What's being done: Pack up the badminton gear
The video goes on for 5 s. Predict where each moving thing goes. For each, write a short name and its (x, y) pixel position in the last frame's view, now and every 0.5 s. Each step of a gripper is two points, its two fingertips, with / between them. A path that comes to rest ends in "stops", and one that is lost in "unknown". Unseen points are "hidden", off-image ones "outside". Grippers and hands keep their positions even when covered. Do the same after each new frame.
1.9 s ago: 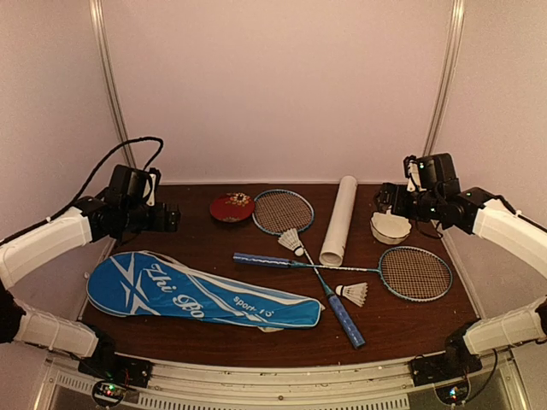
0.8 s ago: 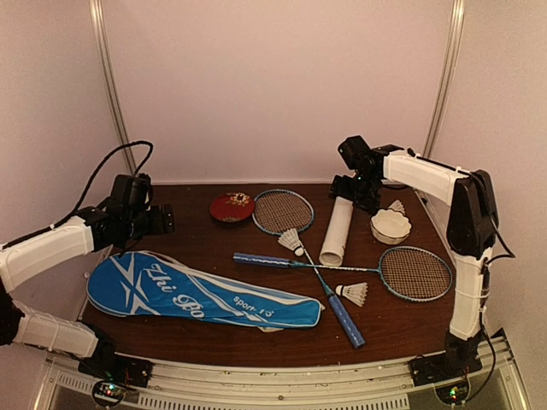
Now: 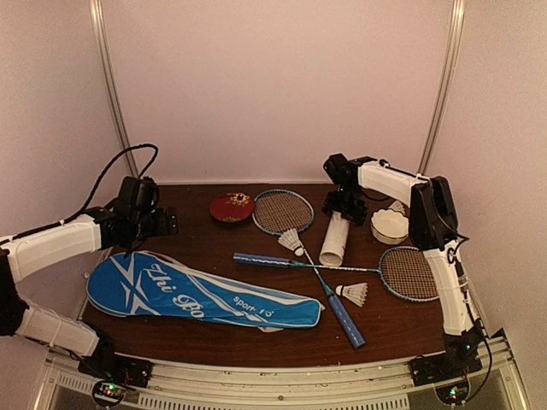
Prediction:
white shuttlecock tube: (339, 221) (341, 221) (346, 153) (311, 155) (301, 156) (300, 165) (295, 195) (297, 219) (297, 223) (289, 225) (284, 224)
clear round tube lid: hidden hidden (360, 78) (324, 48) (316, 34) (321, 47) (332, 87) (345, 119) (342, 127) (328, 136) (330, 139)
robot's left gripper: (143, 222)/(175, 219) (146, 223)/(178, 220) (172, 194)/(197, 198) (255, 202)/(268, 229) (288, 212)/(294, 242) (289, 222)/(292, 241) (268, 257)/(269, 278) (268, 272)/(265, 292) (264, 240)/(267, 276) (281, 208)/(301, 242) (281, 210)/(304, 243)
robot's right gripper: (333, 215)/(357, 224) (336, 218)/(353, 226) (334, 148)/(349, 160) (298, 160)/(305, 163) (285, 172)/(290, 168) (285, 180)/(291, 172) (301, 173)/(311, 158) (306, 173)/(313, 160) (305, 180)/(312, 169) (292, 184)/(307, 177) (291, 182)/(306, 179)

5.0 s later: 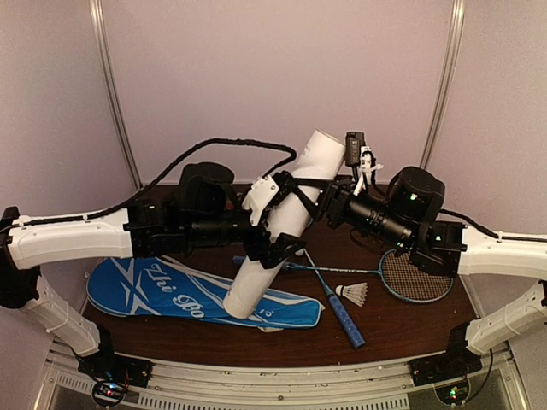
white shuttlecock tube: (284, 224) (267, 236) (250, 252) (238, 267) (237, 270) (237, 272) (237, 274) (237, 279) (233, 274) stops
clear round tube lid: (330, 139) (318, 162) (308, 200) (305, 236) (306, 243) (307, 247) (308, 248) (320, 241) (349, 213) (344, 228) (345, 240)
robot's left gripper: (281, 210)/(304, 243) (277, 226)/(292, 251) (241, 251)/(251, 279) (235, 263)/(240, 292) (236, 266)/(240, 294) (236, 269)/(240, 296) (236, 270)/(240, 298) (236, 275)/(239, 302) (230, 270)/(236, 296) stops
robot's right gripper: (291, 182)/(306, 179) (293, 188)/(314, 182) (345, 194)/(361, 178) (312, 240)/(318, 230) (302, 248)/(304, 243) (299, 254)/(301, 249) (301, 255)/(301, 255) (322, 246)/(322, 246) (345, 209)/(345, 209) (336, 226)/(336, 226) (334, 234)/(349, 232)

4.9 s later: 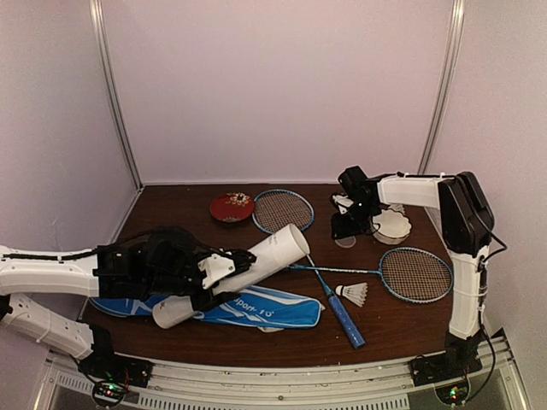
white shuttlecock tube: (232, 275) (233, 275) (238, 277) (238, 277) (238, 274) (234, 268) (236, 262) (235, 264) (234, 268) (233, 271) (233, 275)
white shuttlecock: (395, 209) (395, 209) (395, 209) (394, 209) (388, 201) (370, 160) (336, 179) (293, 210) (281, 220) hidden hidden
robot's left gripper: (231, 270)/(238, 294) (232, 269)/(240, 293) (238, 272)/(245, 296) (240, 272)/(246, 296) (238, 269)/(245, 292) (230, 262)/(238, 286) (234, 257)/(243, 282) (237, 261)/(244, 285) (234, 266)/(241, 291) (234, 268)/(241, 293) (233, 273)/(239, 297)
robot's right gripper: (334, 237)/(346, 234) (377, 170)/(396, 178) (390, 189)/(407, 199) (391, 199)/(399, 203) (394, 197)/(394, 197) (387, 140)/(387, 140) (352, 157)/(352, 157) (291, 216)/(291, 216) (299, 216)/(303, 208) (300, 214)/(312, 205) (291, 237)/(305, 227)

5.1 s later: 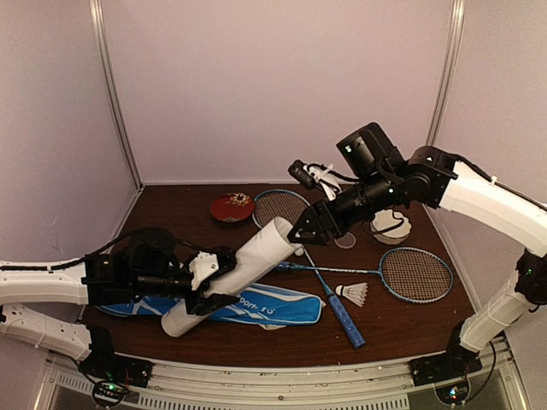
white shuttlecock tube: (232, 276) (232, 278) (232, 274) (231, 273) (232, 272) (235, 280) (237, 286) (237, 288) (236, 289) (234, 292) (231, 293)
white shuttlecock: (352, 293) (352, 293) (352, 293) (352, 293) (352, 288) (349, 241) (340, 217) (320, 232) (299, 248) (290, 258) hidden
robot's left gripper: (232, 274)/(238, 298) (231, 277)/(237, 301) (232, 270)/(239, 293) (230, 269)/(239, 292) (231, 269)/(240, 292) (234, 274)/(241, 298) (238, 284)/(242, 309) (239, 287)/(242, 312) (239, 287)/(242, 312) (237, 291)/(240, 316) (235, 291)/(238, 316)
robot's right gripper: (289, 239)/(304, 229) (275, 249)/(289, 238) (342, 221)/(354, 221) (359, 285)/(372, 291) (352, 288)/(360, 292) (357, 252)/(357, 252) (343, 233)/(343, 233) (315, 262)/(316, 260) (302, 276)/(308, 258) (280, 296)/(286, 277) (269, 302)/(274, 281)

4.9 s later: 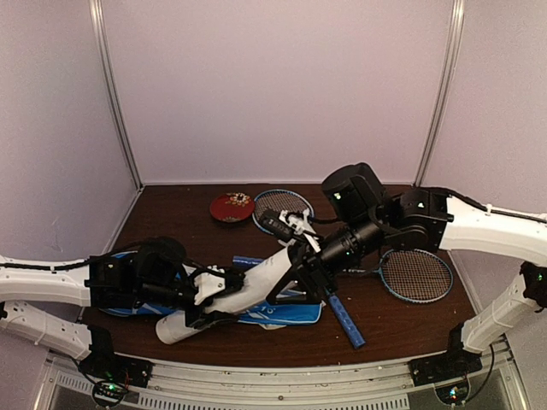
white shuttlecock tube: (231, 294) (233, 288) (236, 286) (237, 286) (237, 286) (236, 285) (238, 282) (237, 275) (233, 270) stops
white shuttlecock: hidden (291, 250) (292, 250) (293, 249) (292, 249) (292, 247) (294, 242) (287, 229) (277, 218) stops
robot's left gripper: (235, 291)/(238, 316) (238, 286)/(241, 311) (239, 283)/(243, 309) (239, 283)/(243, 309) (239, 284)/(243, 309) (236, 286)/(240, 311) (239, 280)/(244, 304) (239, 274)/(246, 298) (233, 268)/(242, 290) stops
robot's right gripper: (268, 302)/(273, 282) (295, 281)/(298, 259) (296, 267)/(299, 253) (312, 231)/(317, 227) (304, 244)/(307, 242) (289, 258)/(294, 255) (313, 188)/(323, 186) (292, 205)/(305, 201) (280, 221)/(294, 213) (283, 241)/(293, 234) (291, 230)/(300, 223)

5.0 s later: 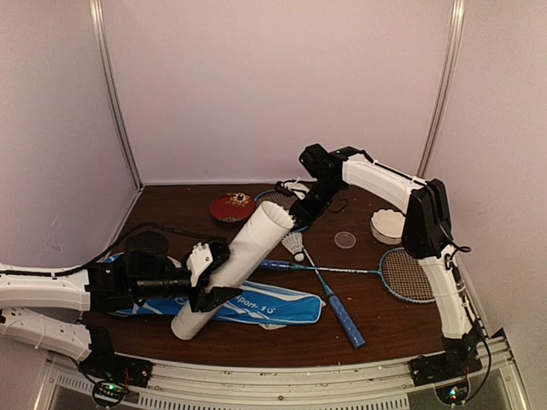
white shuttlecock tube: (232, 270) (232, 270) (231, 270) (228, 270) (228, 269) (231, 269) (233, 269) (233, 273) (237, 279) (235, 286) (235, 286)
white shuttlecock: (293, 246) (295, 249) (300, 244) (311, 211) (314, 174) (295, 190) (281, 206) (281, 220) (291, 235) (292, 247) (291, 249)
robot's left gripper: (232, 268)/(241, 291) (233, 268)/(241, 291) (232, 268)/(241, 290) (225, 268)/(235, 289) (227, 266)/(237, 287) (231, 266)/(240, 287) (232, 267)/(241, 289) (233, 274)/(238, 298) (237, 280)/(240, 305) (236, 285)/(239, 310) (236, 285)/(239, 311)
robot's right gripper: (292, 229)/(300, 223) (289, 236)/(300, 227) (299, 238)/(299, 238) (308, 203)/(308, 203) (324, 159)/(324, 159) (290, 186)/(290, 186) (269, 212)/(277, 201) (313, 179)/(323, 171) (304, 233)/(311, 224) (300, 247)/(300, 247) (294, 258)/(299, 251)

